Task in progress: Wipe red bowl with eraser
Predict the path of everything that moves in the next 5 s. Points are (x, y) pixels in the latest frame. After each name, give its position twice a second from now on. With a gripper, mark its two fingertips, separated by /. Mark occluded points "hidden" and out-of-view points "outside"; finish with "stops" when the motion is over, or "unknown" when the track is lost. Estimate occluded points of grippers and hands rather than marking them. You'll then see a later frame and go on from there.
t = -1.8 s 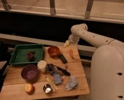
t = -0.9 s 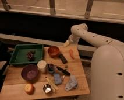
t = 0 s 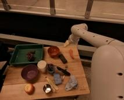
robot's right gripper: (66, 46)/(76, 44) (66, 46)/(76, 44) (66, 47)/(76, 44) (65, 51)/(76, 47) (65, 55)/(75, 51) (64, 59)/(74, 55) (62, 61)/(71, 56) (60, 60)/(70, 56) (60, 61)/(69, 57) (61, 62)/(67, 58) (65, 60)/(66, 59)

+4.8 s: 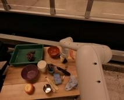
black eraser: (63, 59) (64, 54) (65, 49) (62, 45) (57, 44) (55, 44) (52, 46) (48, 48) (49, 46) (52, 47) (52, 48)
robot's right gripper: (63, 61)/(66, 59) (67, 58)/(68, 58) (69, 51)/(69, 50) (63, 45)/(64, 45) (58, 45)/(59, 44) (57, 46)/(57, 46) (50, 52)/(51, 51) (50, 49)/(50, 49) (51, 47)/(52, 47) (54, 47)/(54, 47) (55, 48)/(55, 47)

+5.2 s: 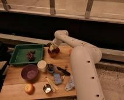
black eraser: (52, 48) (52, 49) (50, 49) (49, 48) (50, 48) (52, 49) (50, 48) (52, 48) (48, 47) (47, 48) (50, 48)
robot's right gripper: (53, 48)/(54, 48) (53, 51)/(54, 50) (53, 48)/(54, 48) (49, 49)/(50, 49) (55, 50)/(55, 50) (54, 49)/(55, 49) (49, 49)/(50, 48) (54, 49)/(54, 48) (51, 48)/(51, 48) (48, 48)/(48, 48) (53, 49)/(53, 49)

